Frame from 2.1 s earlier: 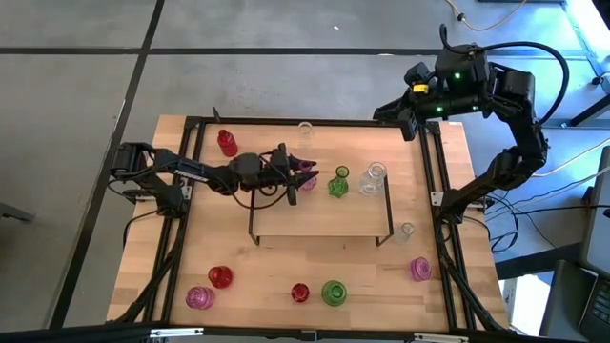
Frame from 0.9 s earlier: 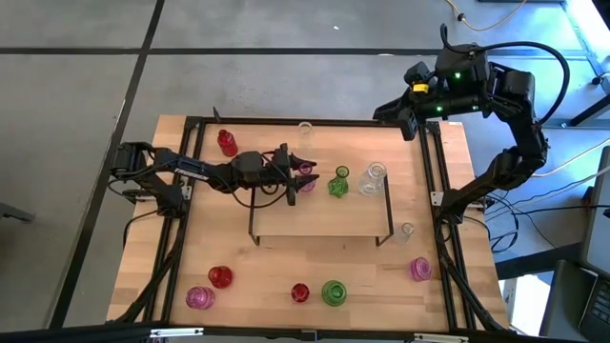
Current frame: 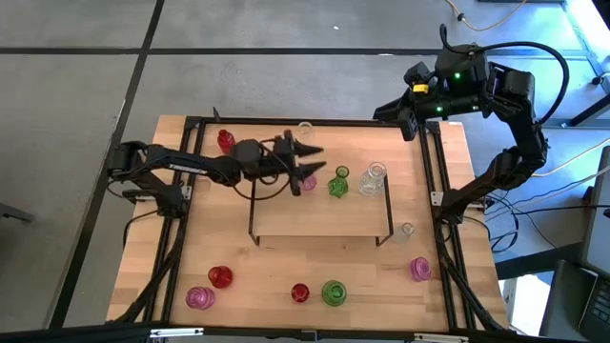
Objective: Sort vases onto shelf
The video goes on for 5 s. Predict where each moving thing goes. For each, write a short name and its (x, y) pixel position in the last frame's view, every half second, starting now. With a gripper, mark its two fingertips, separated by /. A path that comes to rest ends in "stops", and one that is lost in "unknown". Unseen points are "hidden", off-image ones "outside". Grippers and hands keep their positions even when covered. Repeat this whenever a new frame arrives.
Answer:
red glass bottle vase: (227, 143) hidden (227, 143) (227, 143) (225, 144) (224, 144) (226, 146) (235, 141) (254, 141) (270, 163) (276, 174)
robot's left gripper: (323, 149)/(325, 161) (249, 112)/(259, 120) (211, 117)/(222, 119) (218, 130)/(228, 131) (216, 131)/(226, 132) (216, 134)/(226, 135) (219, 137)/(226, 138) (224, 134)/(230, 135) (244, 133)/(248, 137) (268, 153)/(271, 160) (272, 168)/(274, 175)
robot's right gripper: (376, 116)/(379, 112) (374, 115)/(377, 111) (356, 121)/(359, 116) (356, 122)/(358, 117) (356, 122)/(359, 117) (356, 122)/(359, 117) (357, 126)/(359, 120) (356, 126)/(359, 120) (355, 125)/(358, 120) (355, 125)/(358, 120) (358, 131)/(361, 126)

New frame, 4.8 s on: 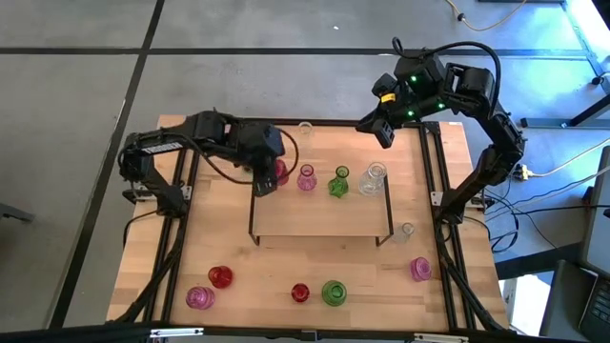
robot's left gripper: (274, 162)/(276, 170) (275, 167)/(278, 174) (273, 167)/(276, 175) (274, 169)/(276, 177) (274, 168)/(277, 177) (274, 168)/(277, 176) (270, 168)/(276, 181) (270, 162)/(278, 177) (244, 139)/(255, 153) (231, 147)/(244, 156) (232, 149)/(245, 153)
robot's right gripper: (357, 130)/(360, 125) (358, 131)/(361, 126) (360, 133)/(362, 128) (360, 133)/(362, 128) (359, 135)/(362, 130) (359, 136)/(361, 131) (359, 136)/(362, 131) (358, 147)/(360, 141) (358, 147)/(360, 141) (357, 140)/(359, 133) (359, 145)/(360, 138)

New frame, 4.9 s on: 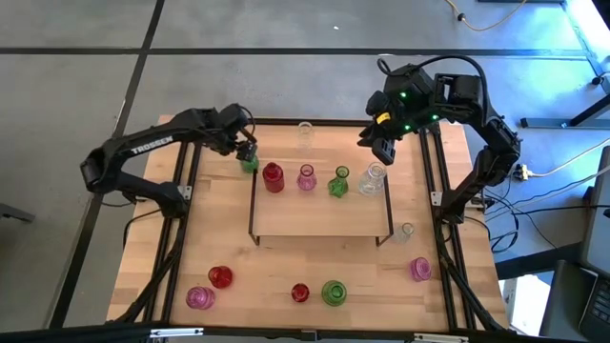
round green glass vase: (249, 163) (250, 163) (250, 162) (246, 160) (242, 141) (245, 149) (273, 182) (301, 213) stops
robot's left gripper: (233, 150)/(247, 154) (235, 148)/(248, 152) (240, 154)/(249, 157) (245, 156)/(246, 157) (236, 138)/(236, 139) (228, 138)/(228, 138) (275, 189)/(275, 190) (295, 208)/(295, 208) (300, 206)/(301, 209) (299, 199)/(302, 206) (277, 140)/(281, 148)
robot's right gripper: (359, 145)/(361, 138) (355, 143)/(358, 137) (355, 142)/(357, 137) (348, 133)/(351, 127) (342, 128)/(345, 122) (335, 132)/(338, 125) (355, 136)/(358, 130) (376, 128)/(379, 122) (382, 130)/(385, 123) (382, 131)/(385, 124) (366, 160)/(366, 154)

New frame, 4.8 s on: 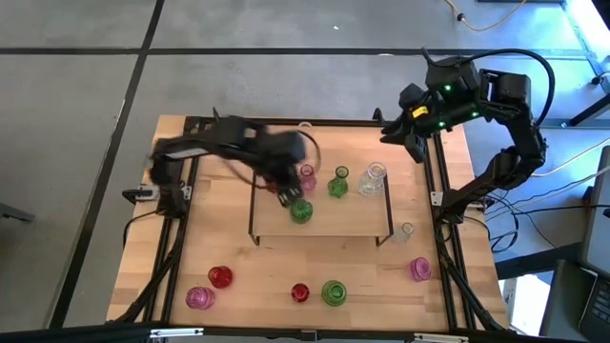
round green glass vase: (301, 212) (301, 212) (301, 212) (301, 212) (301, 212) (300, 212) (311, 210) (316, 209) (317, 213) (321, 216) (322, 216)
robot's left gripper: (292, 179)/(296, 186) (231, 123)/(235, 132) (210, 109)/(215, 117) (218, 120)/(222, 129) stops
robot's right gripper: (380, 142)/(381, 136) (333, 214)/(329, 206) (292, 214)/(292, 214) (301, 201)/(301, 201) (300, 204)/(300, 204) (298, 209)/(298, 209) (311, 207)/(311, 207) (315, 203)/(315, 203) (317, 211)/(317, 211) (323, 212)/(323, 212) (316, 203)/(317, 202)

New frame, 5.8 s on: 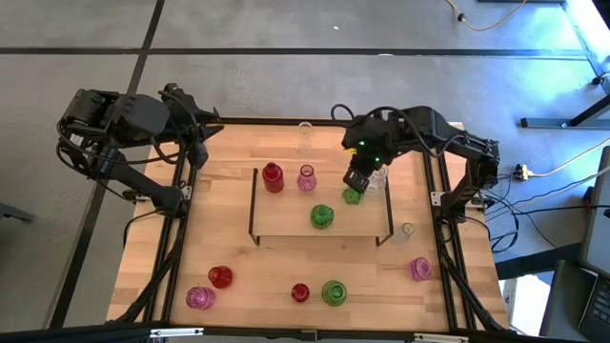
faceted green glass vase: (354, 191) (354, 191) (354, 191) (354, 191) (354, 191) (354, 191) (354, 192) (346, 191) (338, 189) (335, 187) (335, 175)
robot's right gripper: (351, 169)/(352, 167) (351, 171)/(351, 171) (351, 176)/(351, 176) (353, 180)/(353, 180) (353, 180)/(353, 180) (351, 183)/(355, 180) (354, 190)/(359, 187) (355, 187)/(357, 186) (348, 181)/(348, 180) (349, 175)/(349, 174) (349, 162)/(349, 162)

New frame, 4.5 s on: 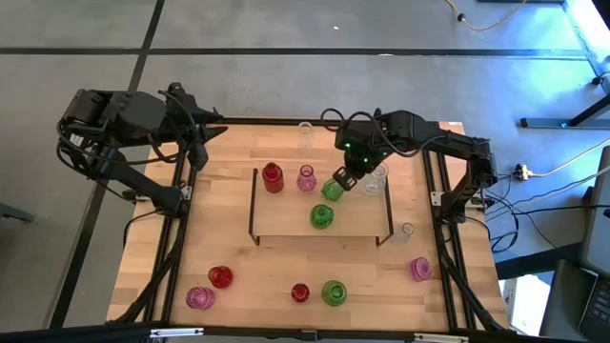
faceted green glass vase: (335, 187) (335, 175) (332, 177) (339, 177) (351, 177) (346, 180) stops
robot's left gripper: (225, 119)/(228, 128) (226, 118)/(230, 127) (226, 118)/(230, 127) (227, 116)/(231, 125) (231, 112)/(235, 121) (239, 115)/(244, 124) stops
robot's right gripper: (349, 175)/(349, 174) (349, 162)/(349, 162) (339, 168)/(339, 168) (344, 163)/(344, 163) (361, 165)/(361, 165) (358, 167)/(358, 167) (354, 167)/(354, 167) (352, 168)/(353, 166) (348, 170)/(349, 168) (343, 174)/(344, 171) (338, 175)/(339, 172)

